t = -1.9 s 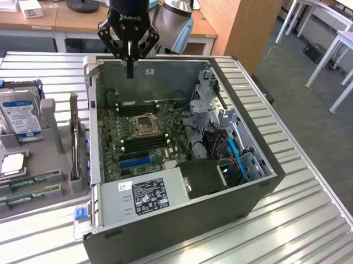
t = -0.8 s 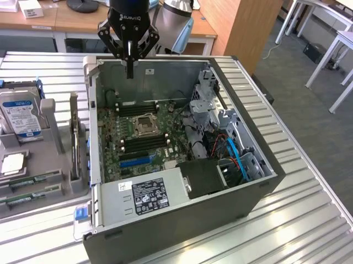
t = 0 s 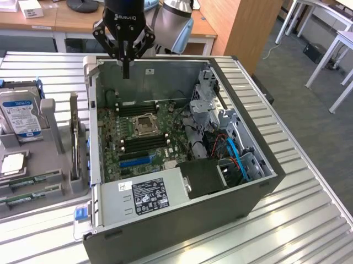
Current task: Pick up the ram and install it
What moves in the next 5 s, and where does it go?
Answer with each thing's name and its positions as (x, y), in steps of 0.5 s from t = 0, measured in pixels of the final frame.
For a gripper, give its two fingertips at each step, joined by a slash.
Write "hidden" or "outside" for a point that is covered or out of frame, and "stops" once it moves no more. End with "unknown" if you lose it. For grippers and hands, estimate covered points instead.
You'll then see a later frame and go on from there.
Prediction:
black two-finger gripper: (125, 78)/(128, 78) (118, 78)/(121, 78) (110, 79)/(114, 79) (102, 79)/(106, 79) (93, 80)/(97, 80) (84, 81)/(89, 81) (76, 81)/(80, 81) (67, 81)/(72, 81) (58, 82)/(63, 82) (49, 82)/(54, 82) (40, 83)/(44, 83)

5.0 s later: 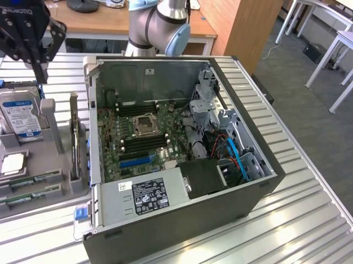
black two-finger gripper: (40, 83)/(44, 83) (31, 83)/(35, 83) (22, 84)/(27, 84) (15, 84)/(20, 84) (15, 84)/(20, 84) (14, 86)/(19, 86) (12, 91)/(18, 91) (11, 96)/(17, 96) (10, 99)/(16, 99) stops

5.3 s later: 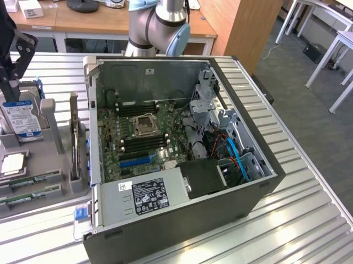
black two-finger gripper: (9, 101)/(15, 101) (10, 101)/(16, 101) (12, 101)/(18, 101) (17, 101)/(23, 101) (23, 101)/(29, 100) (28, 101)/(34, 100) (32, 101)/(38, 100) (36, 100)/(42, 100) (39, 100)/(45, 100) stops

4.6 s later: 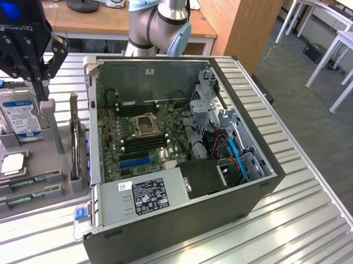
black two-finger gripper: (40, 100)/(46, 100) (41, 100)/(47, 100) (42, 100)/(47, 100) (43, 100)/(48, 100) (44, 100)/(49, 100) (45, 100)/(50, 100) (46, 100)/(51, 100) (47, 102)/(52, 102) (47, 104)/(52, 103) (48, 105)/(53, 105) (49, 108)/(53, 107)

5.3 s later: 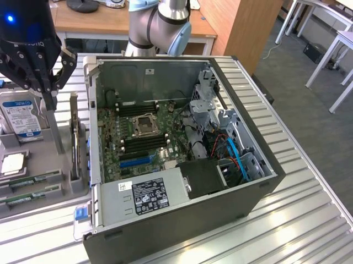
black two-finger gripper: (49, 109)/(54, 109) (49, 109)/(54, 109) (49, 109)/(54, 109) (49, 109)/(54, 109) (44, 110)/(50, 109) (40, 110)/(45, 110) (36, 110)/(42, 110) stops

